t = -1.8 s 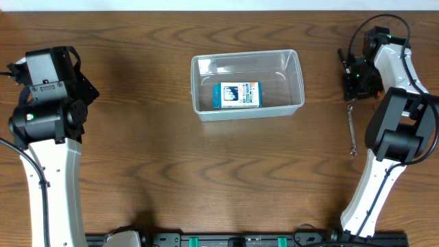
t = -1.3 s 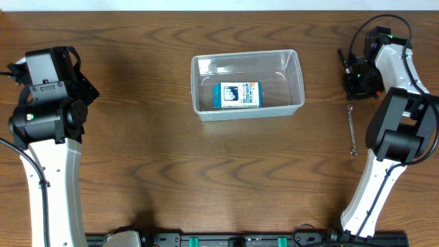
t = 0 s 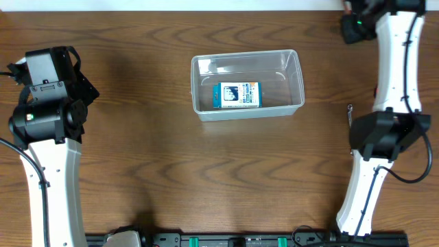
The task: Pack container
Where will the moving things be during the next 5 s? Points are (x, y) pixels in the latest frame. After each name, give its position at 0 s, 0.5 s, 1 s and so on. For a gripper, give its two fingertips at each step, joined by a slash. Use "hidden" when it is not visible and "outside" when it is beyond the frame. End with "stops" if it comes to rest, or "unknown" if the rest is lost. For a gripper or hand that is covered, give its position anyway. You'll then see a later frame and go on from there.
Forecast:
small black-handled hammer: (347, 7) (314, 36) (280, 65) (247, 94) (243, 95) (243, 94) (255, 86) stops
robot's right gripper: (343, 34)/(346, 33) (272, 53)/(274, 51) (265, 93)/(266, 91) (265, 109)/(266, 107) (267, 110)/(271, 103) (270, 105)/(275, 96) (269, 73)/(280, 61) (273, 42)/(286, 31) (267, 53)/(267, 53) (315, 63)/(327, 60) (345, 77)/(360, 77)

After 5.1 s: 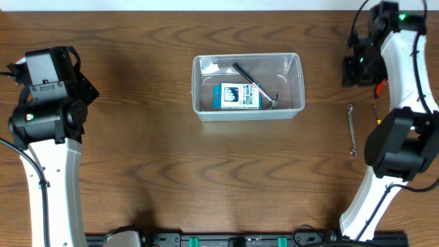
silver wrench: (352, 130) (351, 130) (348, 130) (345, 121) (326, 75) (297, 55) (263, 77) (251, 98) (248, 110) (248, 116) (248, 116)
robot's right gripper: (342, 87)/(357, 87) (339, 122)/(352, 123) (341, 127)/(350, 127) (346, 129)/(347, 129) (346, 65)/(346, 65) (275, 53)/(275, 53) (251, 78)/(251, 78) (247, 96)/(247, 95) (243, 100)/(246, 88) (260, 60)/(260, 60) (261, 65)/(261, 65)

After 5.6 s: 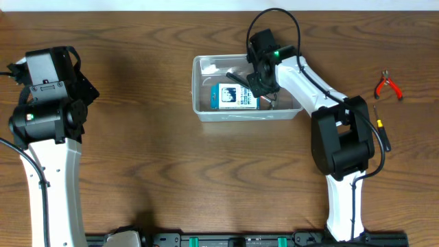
robot's right gripper: (260, 89)/(260, 89) (257, 91)/(257, 91) (260, 76)/(261, 76) (310, 68)/(334, 62) (356, 85)/(381, 86) (360, 104)/(383, 111) (374, 119)/(397, 129) (378, 130)/(403, 131) (371, 135)/(390, 131) (372, 137)/(390, 134) (388, 144)/(403, 145)

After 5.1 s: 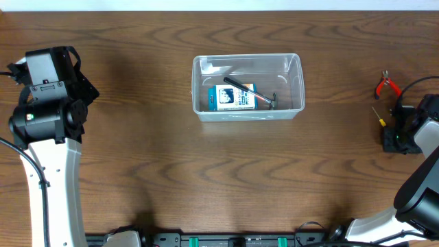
black and yellow screwdriver: (385, 127) (388, 126) (383, 122) (358, 105) (327, 82) (298, 61) (285, 65) (277, 76) (269, 87) (274, 91) (283, 93)
robot's right gripper: (388, 144)/(403, 145) (388, 142)/(394, 142) (381, 138)/(387, 139) (357, 116)/(362, 116) (326, 85)/(331, 84) (299, 69)/(304, 67) (274, 92)/(279, 89) (273, 100)/(278, 97) (273, 104)/(277, 102) (267, 101)/(279, 93) (280, 73)/(293, 67)

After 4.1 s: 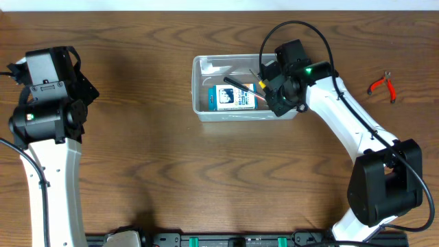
black and yellow screwdriver: (267, 89) (276, 91) (283, 93) stops
robot's right gripper: (272, 104)/(277, 101) (267, 100)/(278, 93) (289, 67)/(305, 61) (292, 59)/(316, 56) (306, 24)/(344, 29) (322, 13)/(359, 21) (338, 39)/(372, 50) (335, 47)/(364, 62) (339, 61)/(364, 80) (353, 63)/(375, 84) (372, 67)/(393, 90)

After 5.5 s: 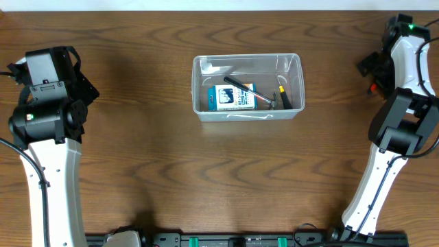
red-handled pliers: (383, 87) (383, 87) (383, 87) (384, 88) (384, 88) (385, 89) (396, 68) hidden hidden (269, 50) (274, 56)
robot's right gripper: (367, 76)/(386, 98) (367, 76)/(385, 97) (372, 78)/(389, 100) (376, 84)/(385, 96) (379, 89)/(382, 93) (379, 91)/(380, 92) (389, 71)/(390, 72) (368, 7)/(370, 7) (282, 26)/(283, 26) (261, 55)/(263, 54) (266, 64)/(267, 64)

